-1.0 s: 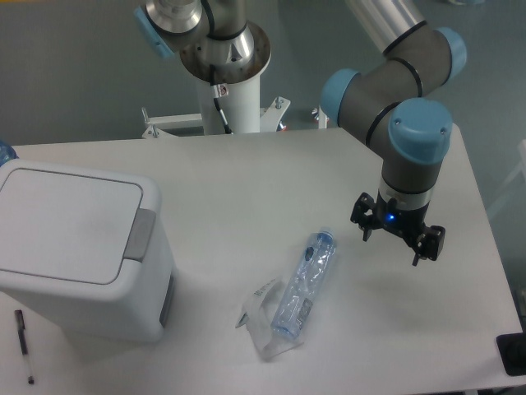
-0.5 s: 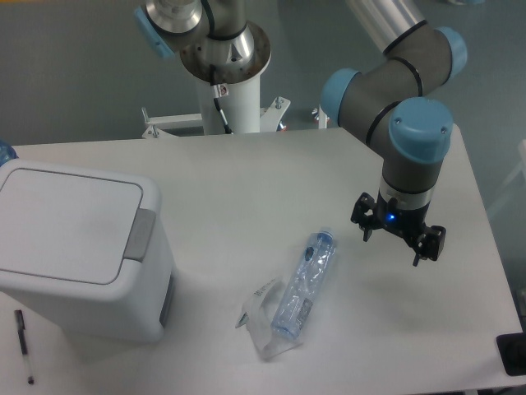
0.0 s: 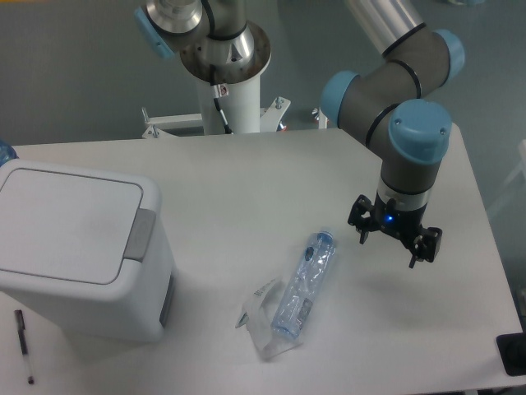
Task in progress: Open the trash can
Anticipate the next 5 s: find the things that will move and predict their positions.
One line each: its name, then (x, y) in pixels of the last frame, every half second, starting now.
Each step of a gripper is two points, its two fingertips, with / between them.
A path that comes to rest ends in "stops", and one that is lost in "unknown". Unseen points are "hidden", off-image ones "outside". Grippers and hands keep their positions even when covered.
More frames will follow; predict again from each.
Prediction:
white trash can lid: (62, 225) (62, 225) (62, 225) (62, 225) (62, 225) (62, 225) (62, 225) (62, 225) (62, 225) (7, 196) (5, 196)
gripper: (412, 262)/(366, 240) (398, 275)/(345, 264) (372, 275)/(312, 261) (320, 287)/(255, 268) (253, 256)/(190, 233) (214, 261)/(155, 236) (207, 262)/(148, 237) (206, 264)/(148, 239) (206, 268)/(149, 243) stops

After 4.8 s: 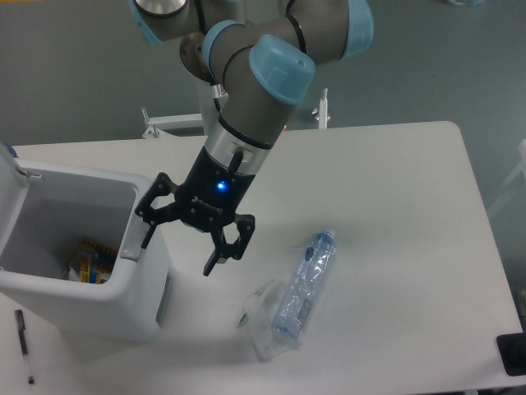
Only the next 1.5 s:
gripper: (205, 270)/(148, 245) (208, 275)/(149, 249) (295, 294)/(238, 273) (390, 299)/(333, 289)

